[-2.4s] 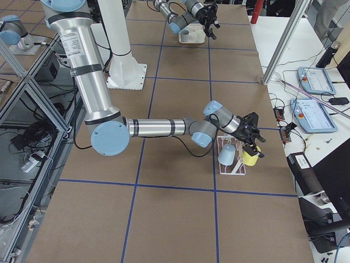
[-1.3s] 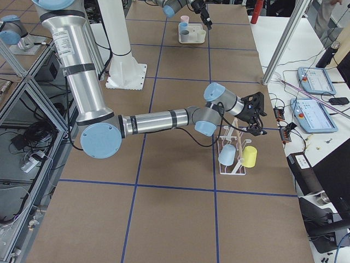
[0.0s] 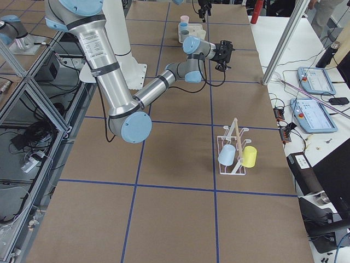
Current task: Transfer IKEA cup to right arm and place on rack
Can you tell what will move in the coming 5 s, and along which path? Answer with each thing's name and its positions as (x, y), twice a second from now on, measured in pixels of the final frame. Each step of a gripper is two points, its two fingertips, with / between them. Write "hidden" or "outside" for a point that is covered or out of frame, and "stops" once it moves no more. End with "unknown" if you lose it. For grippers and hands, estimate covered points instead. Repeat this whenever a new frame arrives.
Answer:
white cup: (201, 36) (201, 36) (201, 36) (201, 36) (201, 36) (201, 36) (208, 28) (215, 20) (222, 19) (228, 17) (223, 20)
robot's left gripper: (210, 16)/(205, 22) (212, 19)/(207, 25) (212, 21)/(206, 27) (209, 26)/(203, 32) (207, 29)/(201, 34) (204, 33)/(203, 34) (207, 26)/(207, 27) (216, 16)/(216, 16) (225, 14)/(225, 14) (227, 17)/(227, 17) (222, 27)/(222, 26)
robot's right gripper: (234, 52)/(231, 68) (226, 45)/(223, 61) (224, 44)/(221, 60) (224, 44)/(221, 60) (223, 43)/(220, 59) (223, 43)/(220, 59) (223, 43)/(221, 59) (223, 42)/(220, 57) (223, 37)/(220, 53) (217, 31)/(214, 47) (210, 25)/(208, 41)

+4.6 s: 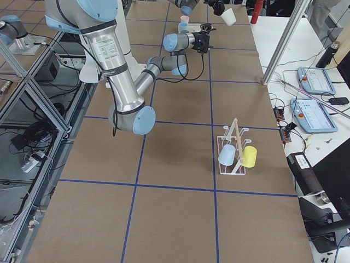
white cup: (229, 17) (222, 20) (217, 23) (217, 24) (215, 25) (214, 26) (213, 27) (212, 28) (211, 30) stops
robot's left gripper: (226, 18)/(226, 18) (220, 28)/(220, 27) (213, 26)/(213, 26) (214, 27)/(214, 26) (213, 31)/(213, 31) (209, 34)/(209, 33) (208, 33)/(208, 32) (208, 33)/(208, 32) (206, 35)/(207, 34) stops
robot's right gripper: (215, 30)/(213, 46) (210, 24)/(208, 40) (212, 21)/(209, 37) (213, 21)/(210, 37) (213, 22)/(210, 37) stops

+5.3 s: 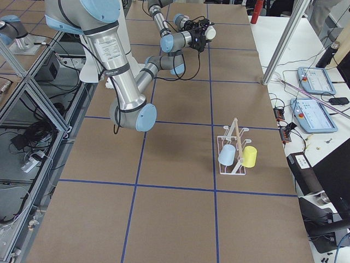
white cup: (209, 32) (209, 32) (209, 33) (208, 33) (208, 34) (210, 34) (215, 35) (224, 57) (232, 78) (229, 104) (226, 129)
robot's left gripper: (204, 36)/(204, 35) (204, 36)/(204, 35) (203, 37)/(203, 37) (202, 37)/(203, 37) (202, 37)/(202, 36) (198, 41)/(204, 29) (198, 42)/(204, 27) (201, 44)/(207, 29) (207, 45)/(211, 32) stops
robot's right gripper: (214, 24)/(211, 39) (214, 24)/(211, 39) (214, 24)/(211, 39) (214, 25)/(211, 39) (215, 28)/(213, 39) (216, 28)/(214, 39) (222, 26)/(220, 37) (233, 42)/(231, 54) (241, 75)/(237, 86) (233, 106)/(230, 115) (235, 125)/(232, 134)

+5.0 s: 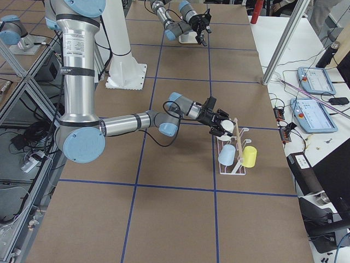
white cup: (226, 130) (228, 131) (229, 133) (229, 133) (229, 134) (229, 135) (229, 136) (227, 139) (226, 141) stops
robot's left gripper: (206, 45)/(210, 33) (206, 45)/(210, 33) (206, 46)/(210, 34) (206, 46)/(210, 34) (206, 46)/(210, 34) (206, 45)/(210, 33) (206, 45)/(210, 33) (206, 45)/(209, 33) (206, 44)/(209, 32) (204, 37)/(208, 25) (209, 29)/(210, 21)
robot's right gripper: (235, 125)/(233, 135) (237, 131)/(235, 141) (239, 128)/(237, 138) (239, 132)/(236, 141) (238, 131)/(236, 140) (238, 130)/(236, 139) (237, 132)/(235, 141) (236, 132)/(234, 144) (235, 129)/(232, 143) (231, 121)/(230, 135) (225, 111)/(224, 126)

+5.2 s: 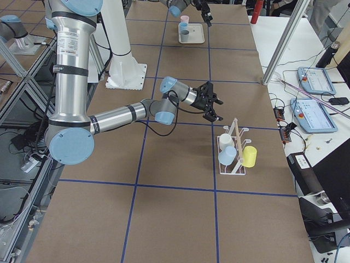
robot's left gripper: (211, 26)/(212, 20) (213, 19)/(212, 17) (213, 14)/(210, 16) (211, 10)/(207, 14) (210, 7)/(205, 12) (204, 6)/(199, 11) (198, 5)/(192, 10) (195, 6)/(189, 11) (194, 7)/(188, 11) (193, 10)/(187, 14) (191, 13)/(186, 16)
robot's right gripper: (223, 105)/(222, 120) (218, 87)/(218, 102) (214, 66)/(214, 81) (209, 50)/(209, 65) (206, 41)/(206, 56) (203, 32)/(202, 47) stops

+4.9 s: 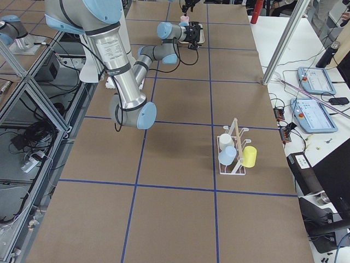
pink cup: (185, 21) (185, 21) (185, 21) (185, 21) (186, 19) (194, 12) (207, 1) hidden hidden hidden (235, 4)
robot's left gripper: (192, 12)/(186, 16) (191, 13)/(186, 17) (190, 15)/(186, 18) (188, 18)/(186, 19) (187, 18)/(187, 19) (195, 7)/(194, 7) outside outside outside outside (232, 3)/(232, 3)

